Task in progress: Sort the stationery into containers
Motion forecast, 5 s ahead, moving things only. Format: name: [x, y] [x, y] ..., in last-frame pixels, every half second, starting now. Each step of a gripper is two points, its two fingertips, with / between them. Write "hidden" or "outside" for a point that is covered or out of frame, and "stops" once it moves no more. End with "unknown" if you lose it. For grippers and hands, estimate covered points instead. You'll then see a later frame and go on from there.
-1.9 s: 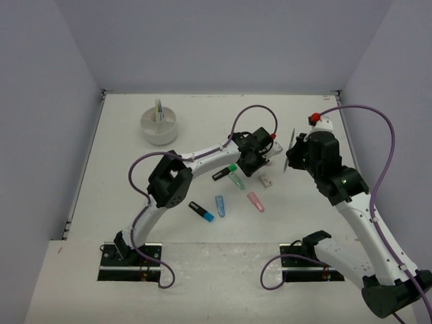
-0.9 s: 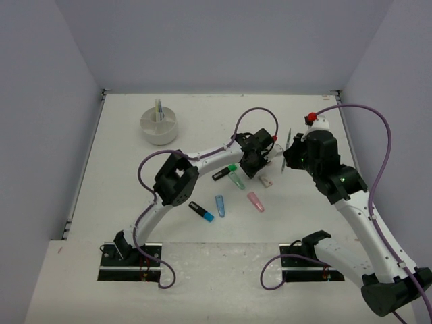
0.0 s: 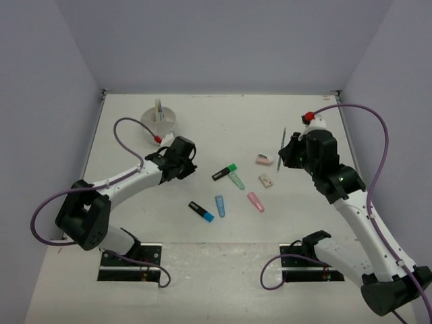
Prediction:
thin green pen: [281, 149] [264, 158] [247, 167] [246, 167] [248, 166] [251, 169] stops
clear pen cap: hidden hidden [190, 187] [188, 192] [185, 198] [185, 199] hidden hidden hidden hidden hidden
robot's left gripper: [191, 169]/[192, 169] [191, 166]/[191, 165] [185, 184]/[187, 181] [181, 185]/[186, 177] [187, 149]/[210, 157] [186, 168]/[191, 179] [177, 185]/[182, 200] [179, 197]/[181, 210] [176, 204]/[178, 216] [180, 205]/[181, 213] [184, 208]/[184, 209]
robot's right gripper: [281, 151]/[282, 151] [252, 169]/[253, 169] [245, 171]/[246, 171] [246, 170]/[247, 170] [248, 169]/[249, 168] [251, 171]/[251, 171] stops

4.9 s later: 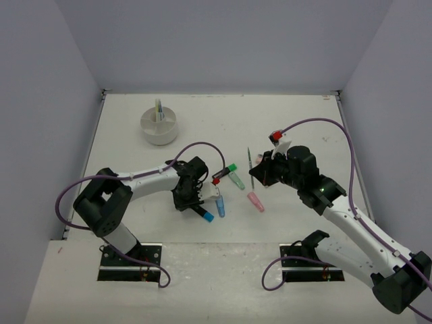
thin green pen: [251, 169] [251, 169] [251, 169] [250, 170] [250, 170] [250, 170] [250, 170] [244, 174] [230, 177] [227, 175] [228, 172]
robot's left gripper: [182, 206]/[183, 210] [185, 209]/[185, 209] [187, 209]/[187, 209] [191, 200]/[192, 201] [185, 204]/[186, 205] [187, 199]/[190, 207] [192, 199]/[192, 200] [203, 170]/[203, 170] [223, 139]/[223, 139] [225, 141]/[226, 141] [226, 141]/[226, 141]
robot's right gripper: [251, 171]/[251, 170] [251, 171]/[251, 170] [251, 171]/[251, 171] [250, 172]/[250, 171] [250, 172]/[250, 172] [250, 172]/[250, 172] [250, 172]/[250, 172] [246, 176]/[246, 176] [227, 181]/[228, 181] [226, 177]/[227, 176] [229, 176]/[229, 175]

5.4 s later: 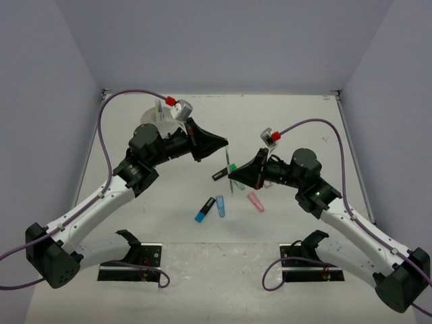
thin green pen: [229, 171] [230, 169] [229, 164] [227, 161] [227, 161] [227, 163] [227, 164] [228, 166] [227, 165] [223, 160] [226, 159]
robot's left gripper: [227, 140]/[227, 140] [229, 140]/[229, 141] [229, 140]/[229, 140] [227, 142]/[228, 144] [231, 149]/[231, 150] [229, 148]/[231, 155] [224, 137]/[230, 157] [229, 139]/[231, 148] [233, 148]/[233, 148] [233, 143]/[234, 143] [225, 138]/[225, 139]
robot's right gripper: [229, 174]/[229, 174] [230, 172]/[230, 172] [230, 167]/[230, 166] [227, 163]/[227, 163] [226, 163]/[227, 162] [223, 161]/[223, 160] [223, 165]/[223, 164] [223, 167]/[223, 166] [225, 163]/[225, 163] [222, 156]/[222, 156] [223, 155]/[223, 155]

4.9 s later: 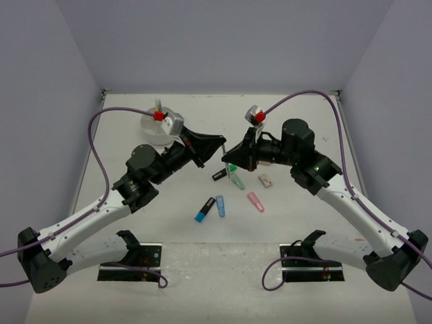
thin green pen: [226, 159] hidden hidden hidden [156, 111] stops
clear pen cap: [223, 142] hidden hidden hidden [156, 102] stops
translucent green correction tape: [237, 180] [237, 180] [237, 180] [237, 180] [237, 180] [237, 180] [237, 180] [237, 180] [228, 177] [216, 173] [219, 169]
robot's left gripper: [225, 139]/[225, 139] [218, 139]/[218, 139] [166, 90]/[166, 90] [143, 73]/[144, 73] [147, 88]/[147, 88] [132, 90]/[156, 85] [109, 125]/[132, 117] [144, 160]/[165, 159] [145, 161]/[167, 160] [190, 164]/[202, 168] [212, 168]/[219, 171]
robot's right gripper: [223, 155]/[224, 155] [223, 148]/[229, 136] [231, 159]/[242, 143] [232, 162]/[244, 145] [229, 162]/[242, 146] [226, 162]/[239, 147] [229, 156]/[245, 150] [236, 181]/[247, 176] [236, 181]/[238, 180] [216, 174]/[219, 171] [218, 172]/[222, 170]

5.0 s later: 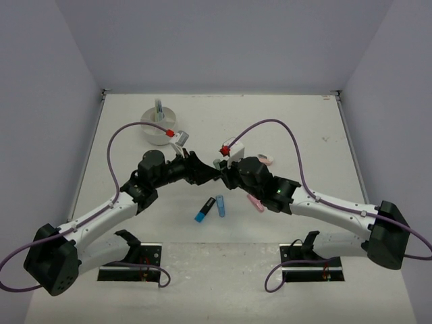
translucent green correction tape: [219, 169] [217, 172] [216, 171] [211, 158] [134, 109] [144, 104] [146, 112] [146, 116] hidden [146, 116] [146, 116]
robot's left gripper: [212, 168]/[219, 171] [206, 159]/[215, 162] [214, 160]/[217, 161] [207, 144]/[210, 144] [117, 96]/[120, 95] [142, 93]/[144, 94] [145, 102]/[150, 103] [122, 90]/[142, 84] [141, 121]/[160, 114] [147, 143]/[166, 141] [179, 157]/[192, 160]
robot's right gripper: [218, 172]/[222, 169] [214, 172]/[217, 170] [213, 174]/[216, 171] [210, 176]/[230, 162] [231, 161]/[255, 153] [229, 165]/[252, 156] [228, 170]/[250, 159] [229, 175]/[250, 167] [220, 212]/[235, 207] [220, 211]/[227, 208] [225, 200]/[229, 198]

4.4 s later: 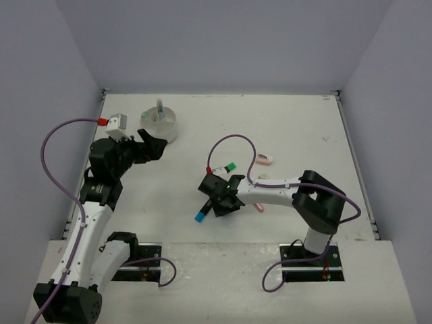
translucent blue correction tape: hidden hidden hidden [226, 172] [203, 127] [135, 95] [147, 104] [148, 113] stops
translucent pink correction tape: [256, 202] [256, 202] [256, 202] [256, 202] [256, 202] [256, 202] [256, 202] [256, 202] [256, 202] [251, 203] [223, 182]
robot's left gripper: [146, 143]/[166, 141] [171, 154]/[186, 156] [212, 165]/[218, 172] [224, 165]/[226, 167] [193, 102]/[194, 102] [132, 86]/[133, 86] [144, 98]/[145, 98] [143, 105]/[151, 103] [118, 90]/[140, 89] [140, 125]/[159, 127] [192, 150]/[204, 157]
robot's right gripper: [220, 213]/[229, 209] [225, 204]/[229, 202] [224, 182]/[228, 180] [226, 180]/[230, 177] [234, 171]/[259, 162] [243, 167]/[268, 162] [243, 168]/[267, 162] [240, 171]/[265, 164] [244, 195]/[262, 189] [249, 206]/[254, 205] [219, 193]/[223, 190]

